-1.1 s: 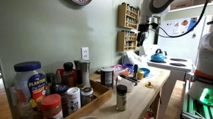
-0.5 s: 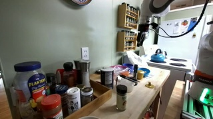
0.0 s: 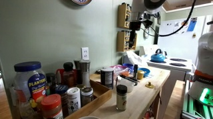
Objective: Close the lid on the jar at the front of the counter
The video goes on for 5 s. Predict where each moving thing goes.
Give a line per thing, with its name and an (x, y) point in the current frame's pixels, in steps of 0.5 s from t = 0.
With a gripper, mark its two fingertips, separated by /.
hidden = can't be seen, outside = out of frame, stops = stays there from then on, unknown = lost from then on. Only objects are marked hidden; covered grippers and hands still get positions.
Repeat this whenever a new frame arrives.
gripper: (132, 46)/(131, 47) (119, 53)/(120, 54) (118, 52)/(119, 53) (114, 57)/(117, 59) (113, 65)/(113, 69) (112, 72)/(111, 75) (113, 76)/(113, 77) (115, 77)/(115, 77) (117, 78)/(117, 78) (117, 79)/(117, 80) (117, 80)/(117, 80)

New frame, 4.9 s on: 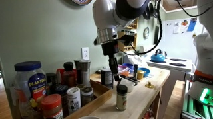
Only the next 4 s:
black flip lid of spice jar: (119, 82) (120, 83) (122, 86) stops
gripper: (117, 80)/(117, 80) (118, 81)/(118, 81) (120, 83)/(120, 83) (119, 83)/(119, 83) (122, 84)/(122, 84) (125, 84)/(125, 84) (125, 86)/(125, 86) (125, 85)/(125, 85) (121, 72)/(124, 75)

